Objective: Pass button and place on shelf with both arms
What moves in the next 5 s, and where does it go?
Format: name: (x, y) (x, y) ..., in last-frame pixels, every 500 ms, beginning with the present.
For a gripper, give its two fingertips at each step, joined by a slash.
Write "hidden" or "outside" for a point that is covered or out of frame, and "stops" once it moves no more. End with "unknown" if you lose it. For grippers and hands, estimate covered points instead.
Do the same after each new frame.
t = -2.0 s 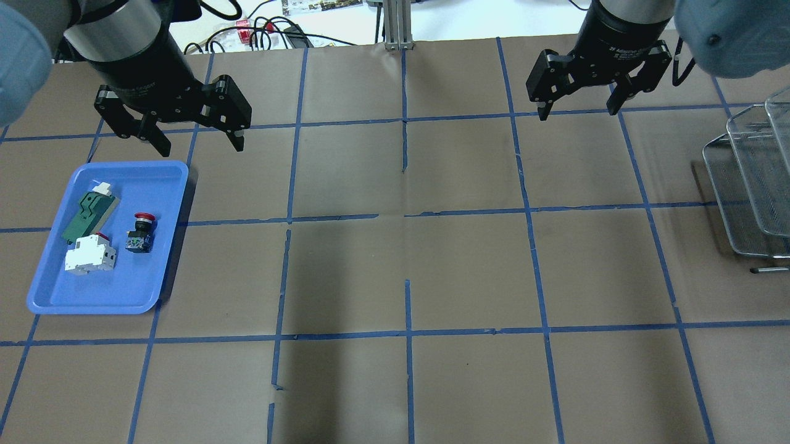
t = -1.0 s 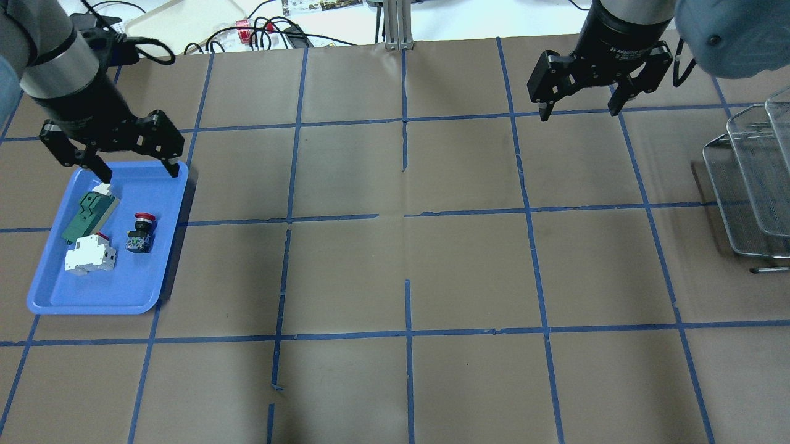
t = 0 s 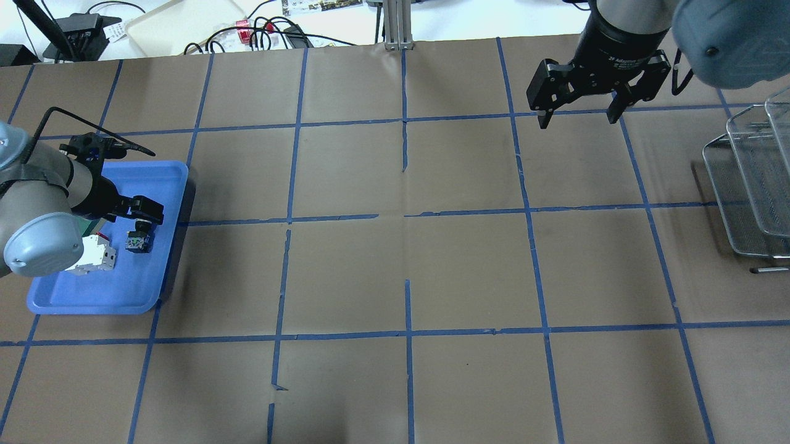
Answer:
red-capped black push button: (141, 233) (141, 233) (141, 233) (141, 233) (141, 233) (142, 233) (141, 226) (137, 189) (144, 148) (212, 84) (308, 89)
robot's left gripper: (118, 218)/(161, 220) (116, 226)/(156, 228) (121, 240)/(160, 241) (126, 252)/(161, 253) (126, 249)/(157, 250) (124, 243)/(156, 247) (133, 246)/(151, 247) (124, 231)/(142, 233) (127, 160)/(146, 165) (192, 101)/(210, 113) (286, 98)/(297, 119)
robot's right gripper: (545, 124)/(608, 119) (545, 124)/(608, 118) (543, 121)/(607, 117) (545, 120)/(608, 116) (545, 121)/(608, 116) (544, 121)/(608, 116) (545, 121)/(608, 116) (545, 121)/(609, 116) (549, 117)/(613, 113) (548, 113)/(607, 105) (528, 121)/(575, 107)

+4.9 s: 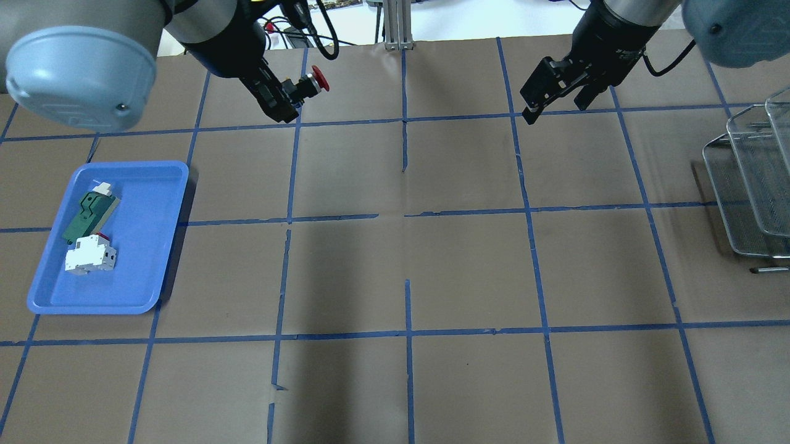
red-capped black push button: (304, 88) (343, 102) (381, 117) (393, 118) (404, 120) stops
robot's left gripper: (278, 97)/(291, 116) (323, 109)/(323, 132) (365, 115)/(364, 137) (391, 120)/(390, 142) stops
robot's right gripper: (529, 120)/(577, 107) (544, 132)/(576, 106) (524, 146)/(542, 116) (479, 149)/(488, 116) (472, 159)/(476, 119) (438, 177)/(441, 131) (427, 174)/(430, 123) (424, 146)/(429, 96) (418, 133)/(426, 86) (398, 142)/(408, 97) (395, 142)/(403, 106)

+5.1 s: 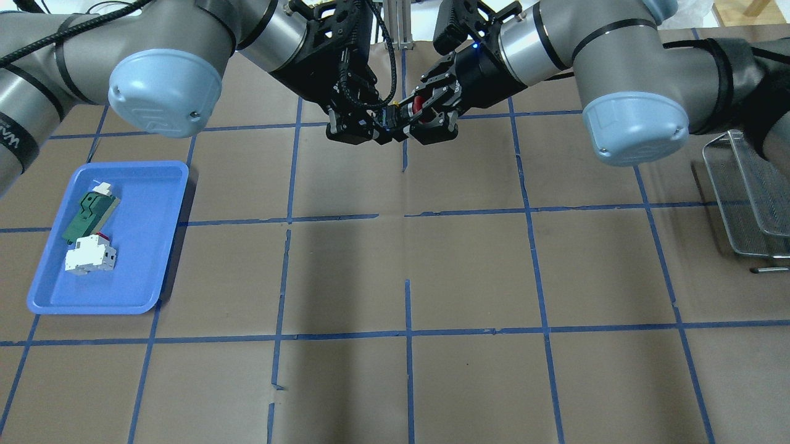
red-capped black push button: (401, 115) (401, 108) (400, 107) (457, 110) (580, 100) (732, 97) hidden hidden hidden hidden hidden
robot's left gripper: (390, 118)/(388, 139) (390, 112)/(389, 135) (385, 88)/(383, 140) (368, 80)/(371, 132) (336, 75)/(353, 122) (304, 73)/(337, 113) (259, 77)/(310, 106) (209, 107)/(274, 119) (199, 130)/(265, 135) (202, 135)/(268, 139) (208, 135)/(273, 138)
robot's right gripper: (394, 140)/(401, 109) (394, 131)/(398, 111) (396, 129)/(400, 109) (454, 128)/(458, 108) (574, 114)/(578, 93) (742, 110)/(744, 87) outside outside outside outside (698, 106)/(720, 63)

